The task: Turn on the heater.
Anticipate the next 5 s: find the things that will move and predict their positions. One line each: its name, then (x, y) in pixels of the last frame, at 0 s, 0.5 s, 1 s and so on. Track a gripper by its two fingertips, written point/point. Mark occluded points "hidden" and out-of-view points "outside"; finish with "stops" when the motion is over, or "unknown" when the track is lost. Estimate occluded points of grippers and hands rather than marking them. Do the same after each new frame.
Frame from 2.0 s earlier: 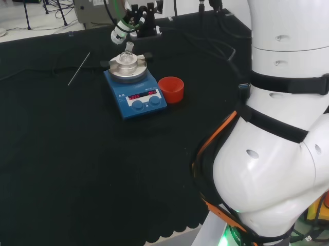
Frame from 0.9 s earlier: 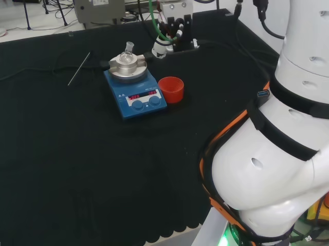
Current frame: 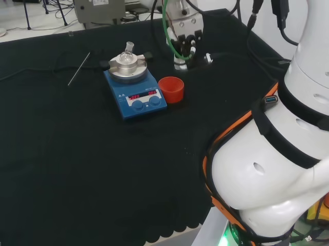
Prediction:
robot gripper: (178, 69)/(183, 69) (174, 79)/(180, 79) (172, 88)/(177, 87) (166, 101)/(171, 99) (160, 108)/(165, 106) (157, 112)/(162, 110) (155, 116)/(160, 114) (152, 116)/(157, 114) stops

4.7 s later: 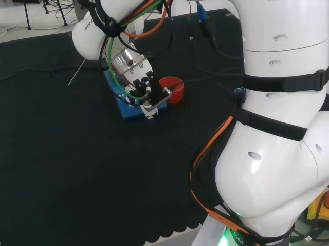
robot gripper: (149, 117)/(154, 115) (150, 116)/(155, 114) (151, 115)/(156, 113) (151, 114)/(156, 112) (152, 112)/(157, 110) (151, 110)/(157, 108) (153, 111)/(158, 109) (153, 109)/(158, 107) stops

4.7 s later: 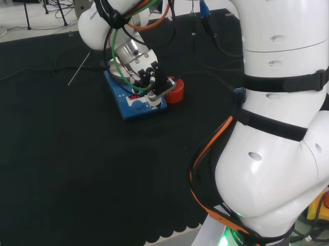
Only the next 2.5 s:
robot gripper: (153, 107)/(158, 105) (154, 108)/(159, 105) (157, 109)/(162, 107) (157, 113)/(162, 110) (157, 115)/(162, 113) (157, 116)/(162, 114)

